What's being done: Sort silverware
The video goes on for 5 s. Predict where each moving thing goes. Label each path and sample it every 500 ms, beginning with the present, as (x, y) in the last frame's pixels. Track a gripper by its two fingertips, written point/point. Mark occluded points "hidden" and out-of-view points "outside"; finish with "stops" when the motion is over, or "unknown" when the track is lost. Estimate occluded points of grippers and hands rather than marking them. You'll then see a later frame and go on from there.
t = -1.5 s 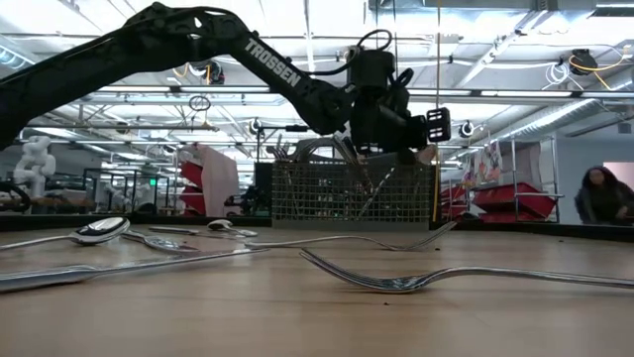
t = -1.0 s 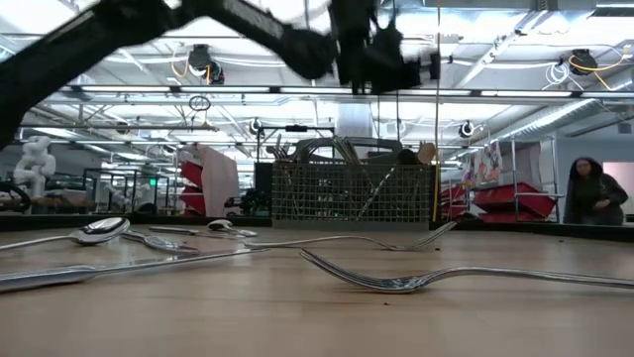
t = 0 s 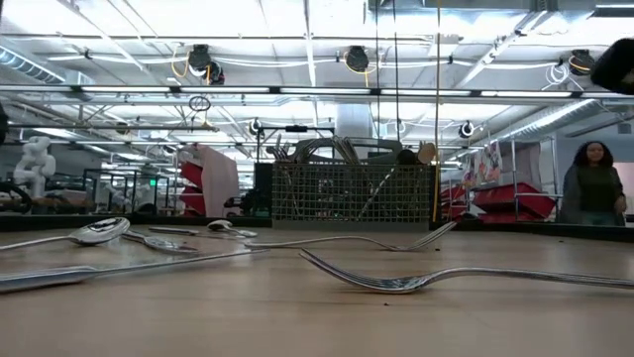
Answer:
small silver spoon: hidden hidden hidden hidden hidden (525, 87) (487, 69) (443, 81) (419, 109) (418, 131) (414, 159)
robot's right gripper: outside outside outside outside outside (540, 113)/(540, 113) (442, 45)/(442, 45) (449, 86)/(449, 86) (431, 87)/(431, 87) (432, 117)/(432, 117) (428, 130)/(428, 130)

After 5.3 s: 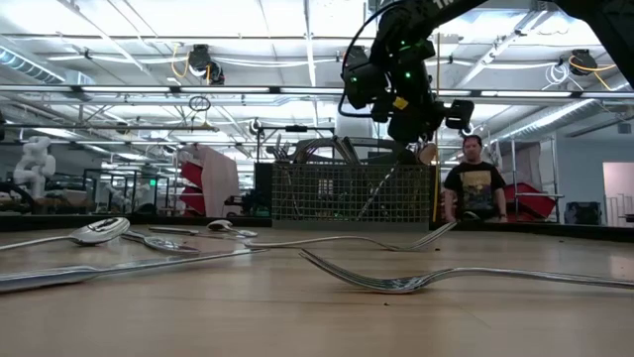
small silver spoon: (231, 229) (231, 229) (231, 229) (231, 229) (231, 229) (235, 229) (241, 216) (249, 195) (271, 153) (343, 58) (382, 94)
robot's left gripper: outside outside outside (250, 116)/(259, 109) (226, 179)/(249, 169) (222, 223)/(250, 215) (225, 236)/(250, 229) (233, 239)/(235, 239) (281, 150)/(281, 150) (333, 37)/(333, 37) (381, 67)/(381, 67)
robot's right gripper: (432, 138)/(428, 137) (428, 124)/(414, 118) (415, 36)/(412, 29) outside outside outside outside outside outside outside outside

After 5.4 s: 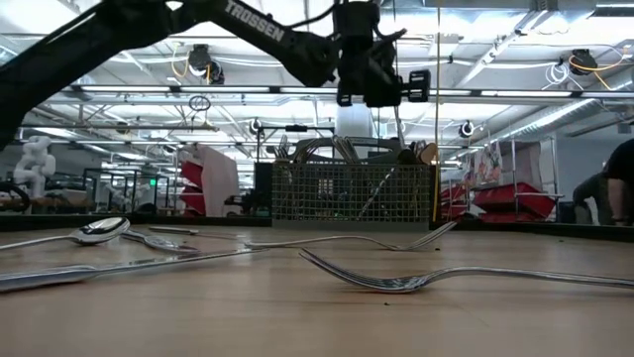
small silver spoon: (397, 118) (401, 147) (410, 172) (411, 175) (413, 179) stops
silver table knife: (193, 233) (193, 233) (193, 233) (193, 233) (193, 233) (193, 233) (193, 233) (193, 233) (193, 233) (199, 232) (220, 230)
robot's left gripper: (396, 93)/(396, 93) (400, 121)/(400, 121) (405, 139)/(408, 139) (404, 129)/(418, 130) (358, 36)/(369, 36) (257, 109)/(257, 105) (175, 193)/(179, 196) (162, 209)/(171, 211) (156, 212)/(157, 212) (155, 224)/(156, 225) (177, 234)/(178, 234)
robot's right gripper: outside outside outside outside outside (455, 2)/(448, 21) (434, 45)/(433, 65) (428, 40)/(428, 61) (427, 39)/(427, 60) (417, 48)/(418, 67) (386, 68)/(387, 84)

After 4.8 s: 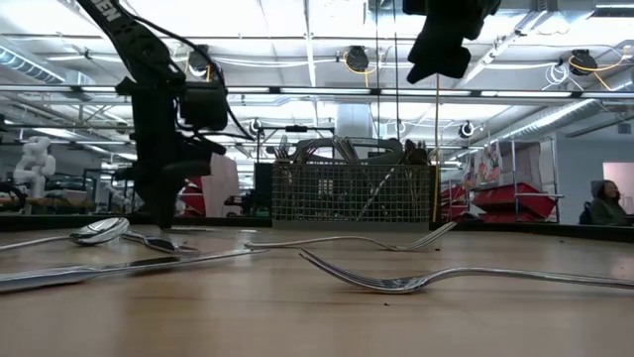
silver table knife: (208, 230) (238, 230) (238, 230) (242, 231) (247, 232) (252, 233) (255, 234) (259, 232) (292, 225) (304, 204) (302, 194)
robot's left gripper: (162, 233)/(162, 233) (182, 234)/(182, 233) (181, 234)/(182, 234) (190, 232)/(191, 232) (196, 236)/(197, 236) (199, 236)/(199, 236) (207, 233)/(208, 233) (225, 200)/(229, 198) (261, 146)/(262, 142) (272, 168)/(273, 166) (287, 158)/(285, 152)
robot's right gripper: (409, 61)/(409, 78) (345, 116)/(354, 127) (301, 187)/(323, 207) (288, 212)/(313, 234) (287, 219)/(313, 241) (273, 223)/(297, 249) (290, 241)/(290, 241) (304, 249)/(304, 249) (357, 229)/(357, 229) (362, 175)/(362, 175) (355, 158)/(355, 158)

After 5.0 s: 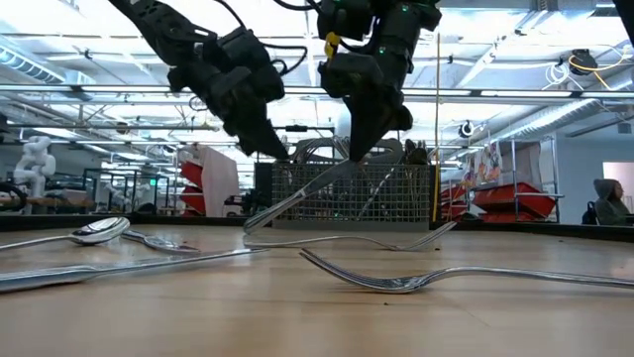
silver table knife: (302, 194) (301, 194) (298, 193) (298, 181) (335, 128) (361, 69) (369, 121) (376, 153) (378, 166) (381, 170) (385, 173)
robot's left gripper: (286, 155)/(285, 150) (300, 180)/(297, 171) (326, 189)/(324, 183) (323, 179)/(323, 179) (363, 110)/(363, 110) (361, 41)/(361, 40) (374, 94)/(375, 94) (379, 121)/(380, 121) (380, 126)/(394, 124) (371, 40)/(381, 37) (241, 80)/(232, 65)
robot's right gripper: (355, 159)/(355, 159) (355, 158)/(355, 158) (350, 157)/(350, 157) (358, 144)/(358, 144) (423, 37)/(423, 37) (445, 22)/(445, 22) (449, 21)/(449, 21) (451, 22)/(451, 22) (450, 22)/(450, 22) (455, 9)/(455, 9) (437, 21)/(437, 23)

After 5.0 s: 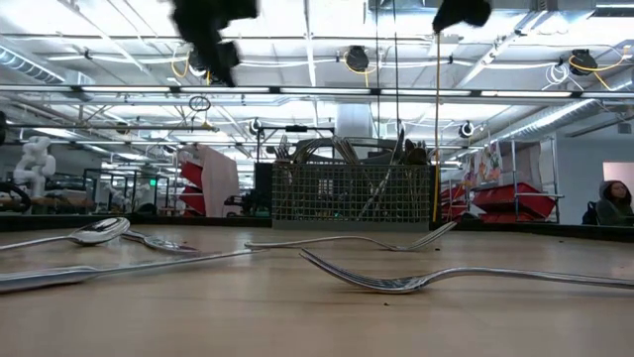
large silver spoon: (57, 238) (57, 238) (57, 238) (57, 238) (48, 233) (57, 216) (215, 161) (307, 97) (379, 93) (390, 124) (396, 133)
robot's left gripper: (231, 85)/(222, 69) (149, 188)/(153, 169) (132, 202)/(134, 186) (121, 218)/(122, 197) (120, 242)/(120, 239) (153, 223)/(153, 223) (268, 125)/(268, 125) (312, 55)/(312, 55) (370, 37)/(370, 37) (390, 74)/(390, 74) (400, 87)/(400, 87)
robot's right gripper: (433, 26)/(433, 28) (413, 50)/(412, 57) (421, 48)/(421, 56) (421, 48)/(421, 56) (424, 47)/(423, 55) (424, 50)/(424, 57) (435, 31)/(435, 34) (459, 12)/(459, 12) (467, 16)/(467, 16) (479, 6)/(479, 6) (482, 6)/(482, 6)

